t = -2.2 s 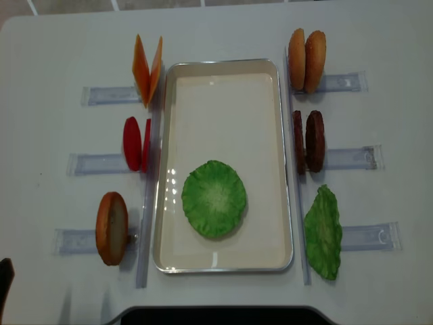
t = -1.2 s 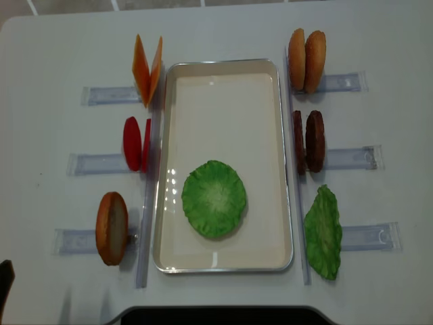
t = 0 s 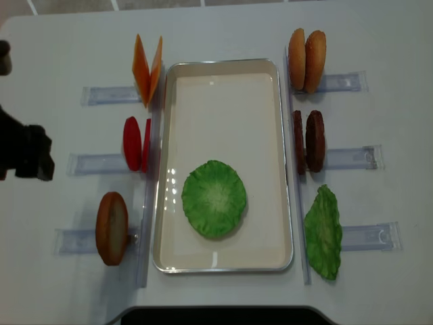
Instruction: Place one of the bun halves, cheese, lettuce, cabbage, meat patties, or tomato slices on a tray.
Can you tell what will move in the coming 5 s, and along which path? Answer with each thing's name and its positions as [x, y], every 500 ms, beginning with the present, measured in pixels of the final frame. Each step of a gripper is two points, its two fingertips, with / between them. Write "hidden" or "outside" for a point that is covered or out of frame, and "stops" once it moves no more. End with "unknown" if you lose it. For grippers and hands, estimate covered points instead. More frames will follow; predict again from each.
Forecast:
black gripper: [3, 180]/[49, 180] [15, 124]/[60, 126] [22, 107]/[62, 110] [37, 119]/[75, 119] [78, 125]/[115, 124] [114, 125]/[150, 126] [130, 131]/[165, 133] [134, 140]/[164, 144] [137, 146]/[156, 148] [139, 145]/[145, 147] [144, 140]/[150, 142]

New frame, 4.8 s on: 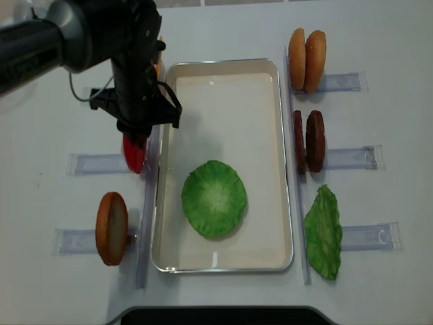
red tomato slice: [141, 146] [165, 132] [190, 160] [214, 187] [220, 194] [221, 194] [222, 195] [222, 194] [220, 192] [219, 193] [214, 196]
black gripper: [137, 145]/[143, 147] [159, 133]/[166, 134] [183, 162]/[190, 161] [208, 191]/[213, 188] [213, 198]/[219, 194] [214, 198]/[220, 195] [216, 199]/[221, 196] [215, 198]/[220, 194] [214, 196]/[219, 193] [211, 197]/[217, 194] [197, 194]/[212, 193]

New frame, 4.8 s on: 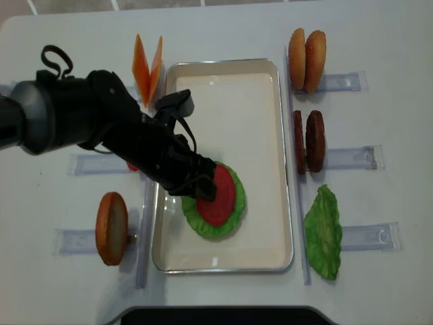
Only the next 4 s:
black gripper: [204, 198]/[214, 197] [182, 184]/[207, 183] [159, 146]/[191, 145] [77, 138]/[114, 140] [24, 153]/[62, 153] [14, 200]/[49, 194] [4, 247]/[35, 235] [0, 265]/[24, 254] [0, 265]/[15, 257]

